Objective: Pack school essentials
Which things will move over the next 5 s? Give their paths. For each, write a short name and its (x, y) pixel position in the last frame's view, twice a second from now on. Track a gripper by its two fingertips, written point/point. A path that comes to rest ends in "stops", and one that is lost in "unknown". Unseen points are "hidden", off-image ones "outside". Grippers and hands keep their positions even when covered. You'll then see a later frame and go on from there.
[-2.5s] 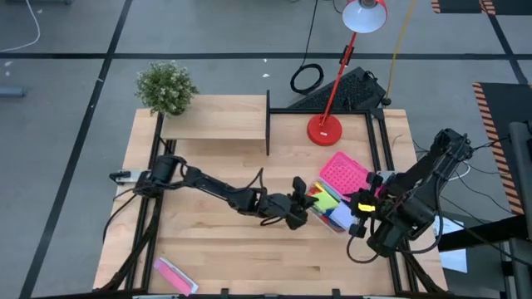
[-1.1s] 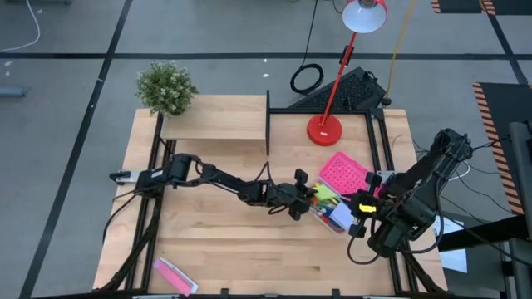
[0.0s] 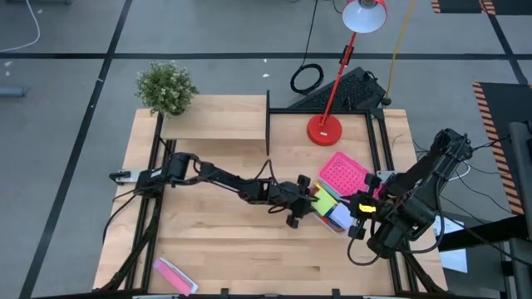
robot's left gripper: (319, 199)/(316, 209) (319, 196)/(316, 206) (272, 167)/(271, 174) (247, 167)/(247, 172) (247, 167)/(247, 173) (245, 168)/(245, 174) (237, 180)/(238, 186) (222, 169)/(224, 174) (217, 171)/(217, 175) (217, 179)/(217, 179) (218, 180)/(218, 180)
robot's right gripper: (340, 198)/(340, 196) (339, 199)/(339, 197) (325, 200)/(325, 200) (322, 188)/(322, 188) (321, 185)/(321, 185) (321, 181)/(321, 181) (325, 177)/(325, 177) (320, 177)/(320, 177) (323, 178)/(323, 178) (328, 180)/(328, 180) (329, 184)/(329, 184)

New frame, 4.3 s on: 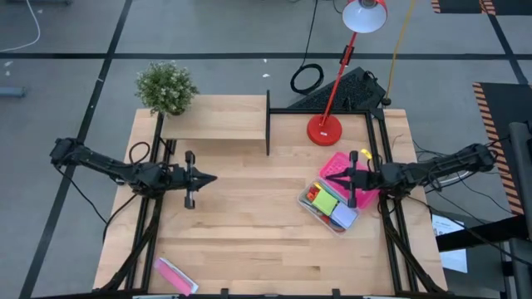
robot's right gripper: (326, 177)/(326, 177) (329, 184)/(329, 184) (334, 183)/(334, 183) (337, 179)/(337, 179) (333, 174)/(333, 174) stops

